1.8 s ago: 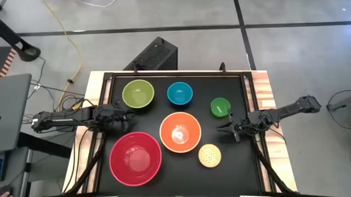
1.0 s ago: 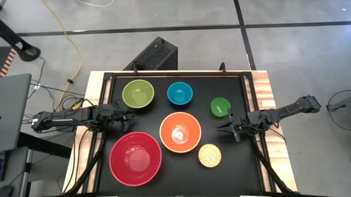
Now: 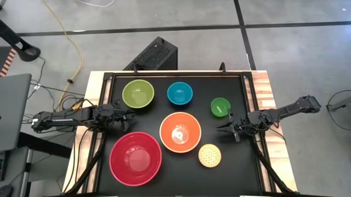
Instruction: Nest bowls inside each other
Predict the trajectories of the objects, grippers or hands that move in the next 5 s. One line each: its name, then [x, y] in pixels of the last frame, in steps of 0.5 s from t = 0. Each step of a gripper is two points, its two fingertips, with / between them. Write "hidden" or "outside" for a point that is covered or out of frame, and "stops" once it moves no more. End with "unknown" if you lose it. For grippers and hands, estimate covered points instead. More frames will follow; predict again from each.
orange bowl: [180, 132] [180, 132] [180, 132] [180, 132] [180, 132] [180, 132] [180, 133] [179, 136] [178, 130] [154, 145] [137, 157]
right gripper: [216, 127]/[217, 130] [216, 127]/[217, 130] [218, 124]/[218, 127] [206, 114]/[206, 120] [194, 105]/[193, 112] [182, 108]/[180, 115] [177, 111]/[176, 116] [175, 114]/[175, 116] [171, 108]/[170, 110] [154, 121]/[154, 124] [141, 133]/[140, 135]

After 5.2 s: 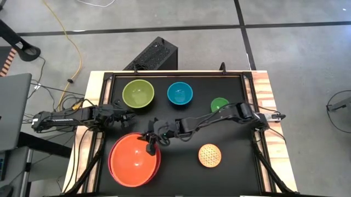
lime green bowl: [138, 94] [138, 94] [138, 94] [138, 94] [138, 94] [138, 94] [138, 94] [138, 94] [139, 94] [141, 100] [141, 123]
right gripper: [138, 137]/[137, 139] [139, 136]/[138, 139] [139, 135]/[138, 140] [140, 132]/[138, 138] [141, 130]/[139, 136] [142, 127]/[140, 133] [146, 100]/[144, 105] [150, 88]/[147, 92] [150, 87]/[147, 91] [148, 90]/[146, 92] [148, 109]/[146, 111]

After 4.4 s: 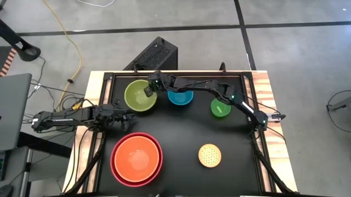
lime green bowl: [140, 95] [141, 119] [142, 142] [137, 160] [134, 158] [136, 156] stops
right gripper: [148, 86]/[146, 88] [148, 105]/[146, 107] [148, 124]/[146, 126] [141, 141]/[140, 143] [140, 139]/[138, 141] [143, 138]/[142, 141] [143, 136]/[142, 141] [151, 121]/[149, 126] [160, 102]/[159, 107] [169, 83]/[168, 89] [178, 82]/[176, 87]

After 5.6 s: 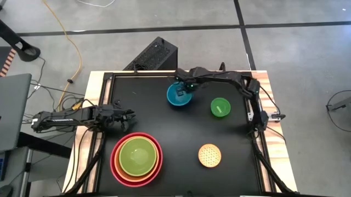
blue bowl: [179, 94] [169, 101] [150, 143] [145, 141] [146, 141] [144, 154] [137, 160] [134, 159] [136, 160] [138, 159] [140, 156]
right gripper: [179, 83]/[178, 85] [171, 88]/[169, 90] [157, 130]/[156, 132] [151, 129]/[150, 131] [152, 129]/[151, 131] [147, 140]/[146, 142] [140, 145]/[138, 147] [138, 144]/[137, 146] [140, 145]/[139, 147] [141, 144]/[139, 148] [140, 141]/[138, 146]

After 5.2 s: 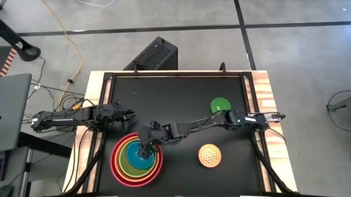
yellow patterned bowl: [210, 155] [210, 155] [210, 155] [210, 155] [210, 155] [210, 155] [210, 155] [207, 152] [186, 146] [146, 154] [140, 157]
right gripper: [139, 140]/[137, 145] [146, 131]/[145, 137] [154, 123]/[153, 129] [161, 115]/[161, 120] [191, 113]/[191, 119] [202, 144]/[206, 149] [204, 144]/[208, 150] [205, 141]/[207, 143] [188, 134]/[189, 137] [150, 141]/[149, 144] [143, 144]/[142, 147]

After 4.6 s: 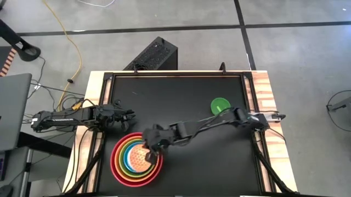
small green bowl: [220, 107] [220, 107] [220, 107] [220, 107] [220, 107] [220, 107] [220, 107] [220, 107] [220, 107] [217, 104] [191, 111]
right gripper: [144, 145]/[143, 147] [143, 144]/[142, 146] [143, 144]/[141, 148] [142, 141]/[141, 147] [148, 130]/[147, 135] [173, 113]/[172, 118] [193, 104]/[193, 109] [209, 100]/[208, 105] [221, 97]/[220, 102] [219, 94]/[218, 97] [196, 101]/[195, 103]

